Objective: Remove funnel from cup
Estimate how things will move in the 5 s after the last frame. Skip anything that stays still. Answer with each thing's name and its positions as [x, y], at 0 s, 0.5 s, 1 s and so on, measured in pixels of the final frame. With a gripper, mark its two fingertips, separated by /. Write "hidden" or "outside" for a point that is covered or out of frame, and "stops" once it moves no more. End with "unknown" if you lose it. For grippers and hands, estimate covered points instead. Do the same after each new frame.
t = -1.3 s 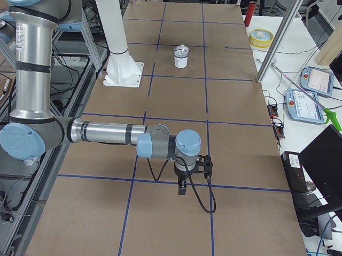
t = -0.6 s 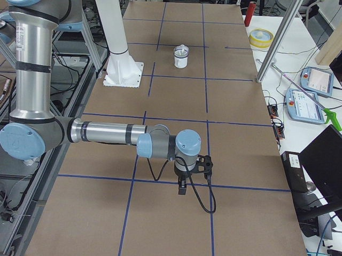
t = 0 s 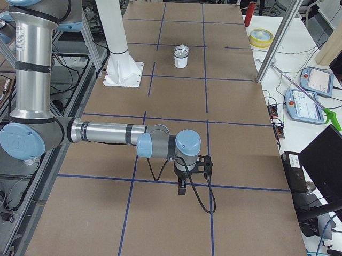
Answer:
clear plastic funnel: [181, 52] [181, 52] [181, 52] [181, 52] [181, 52] [181, 52] [181, 52] [180, 52] [182, 47] [188, 36] [200, 36]
robot's left gripper: outside outside/[207, 1] [200, 26]/[202, 29] [188, 45]/[191, 51] [181, 54]/[184, 61] [180, 56]/[183, 63] [180, 57]/[181, 61] [180, 57]/[181, 60] [179, 55]/[179, 55] [188, 39]/[188, 39] [204, 32]/[205, 32]

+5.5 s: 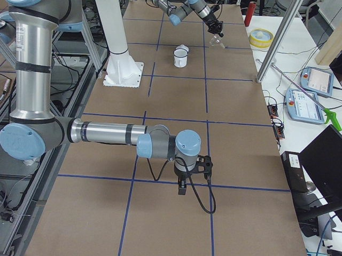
clear plastic funnel: [216, 42] [221, 48] [224, 51] stops
robot's left gripper: [220, 39]/[221, 38] [226, 46]/[226, 45] [226, 48]/[227, 48] [226, 49]/[227, 48] [224, 48]/[229, 45] [217, 40]/[223, 40] [209, 25]/[213, 28] [196, 26]/[198, 30] [188, 38]/[190, 43] [185, 43]/[186, 49] [182, 44]/[183, 50]

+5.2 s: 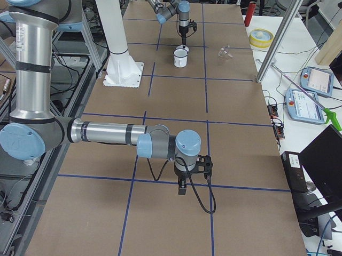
white lid with knob: [182, 49] [182, 49] [182, 49] [183, 48] [183, 47] [181, 42] [181, 40] [181, 44] [181, 48] [181, 51] [180, 51]
robot's left gripper: [181, 45]/[182, 50] [180, 46]/[180, 51] [180, 47]/[180, 51] [180, 48]/[180, 50] [180, 44]/[180, 46] [178, 34]/[179, 36] [178, 38]/[178, 40] [178, 46]/[179, 49] [178, 48]/[179, 51] stops

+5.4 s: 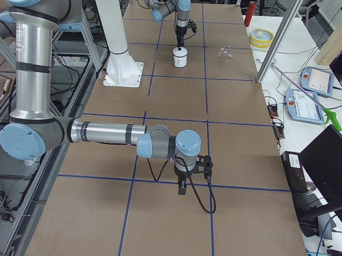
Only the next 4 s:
robot's left gripper: [177, 49]/[178, 52] [177, 49]/[178, 52] [177, 49]/[178, 52] [177, 46]/[179, 52] [182, 35]/[183, 41] [197, 13]/[196, 18] outside outside outside

